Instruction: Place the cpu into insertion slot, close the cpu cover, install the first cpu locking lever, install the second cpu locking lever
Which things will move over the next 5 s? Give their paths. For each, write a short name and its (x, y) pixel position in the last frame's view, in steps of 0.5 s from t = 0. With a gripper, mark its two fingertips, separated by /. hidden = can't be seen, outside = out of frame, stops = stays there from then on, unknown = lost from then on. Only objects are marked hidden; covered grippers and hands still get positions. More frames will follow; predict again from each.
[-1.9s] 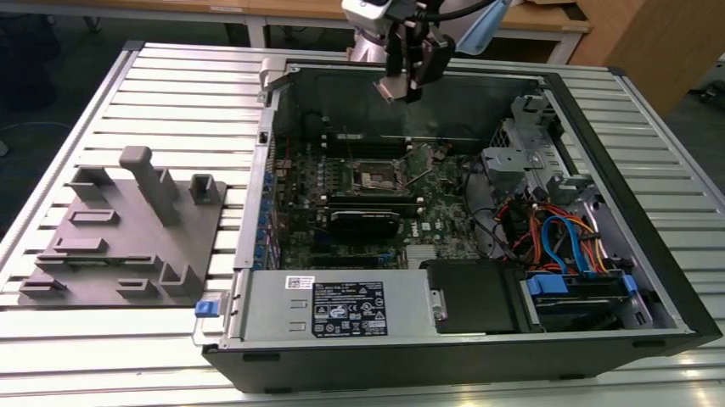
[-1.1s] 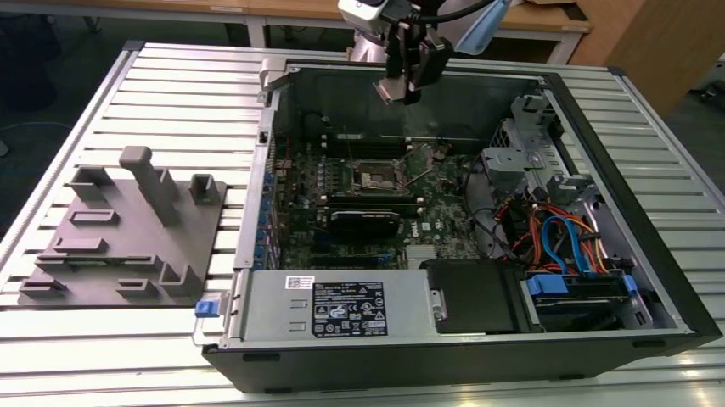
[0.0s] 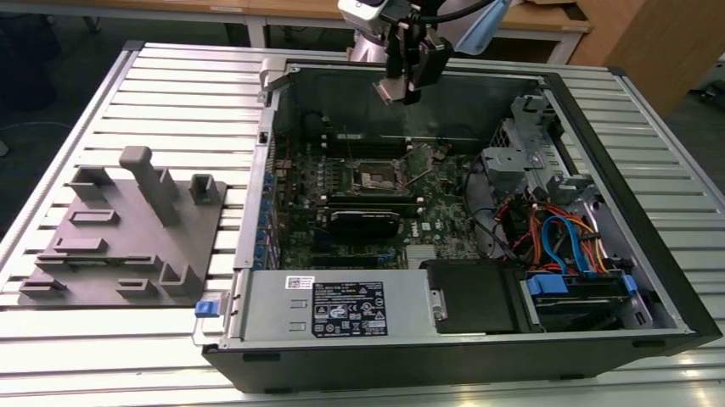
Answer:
silver square CPU: (395, 88) (395, 91) (395, 93) (395, 96) (395, 96) (395, 96) (395, 98) (394, 101) (394, 104) stops
gripper: (405, 113)/(392, 91) (405, 113)/(392, 92) (404, 117)/(393, 95) (403, 120)/(393, 98) (403, 120)/(393, 98) (403, 120)/(393, 98) (403, 121)/(393, 99) (401, 124)/(394, 102) (400, 128)/(393, 106) stops

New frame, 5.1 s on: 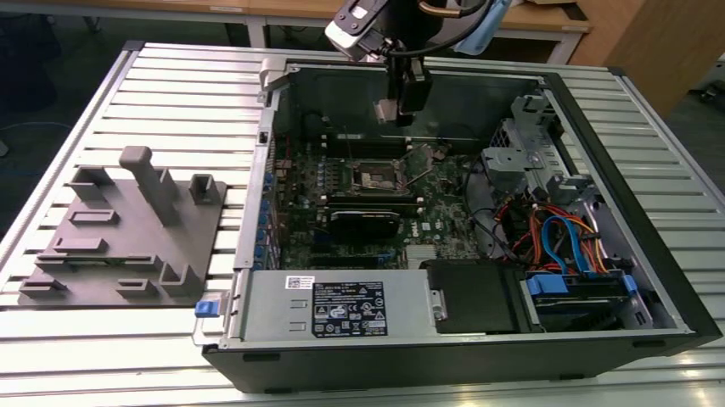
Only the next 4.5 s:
silver square CPU: (394, 110) (394, 110) (394, 110) (394, 113) (394, 119) (393, 122) (393, 123) (392, 125) stops
gripper: (399, 133)/(392, 111) (399, 133)/(392, 111) (399, 133)/(392, 111) (397, 137)/(393, 115) (396, 141)/(392, 119) (395, 144)/(391, 122) (395, 144)/(391, 122) (395, 145)/(391, 123) stops

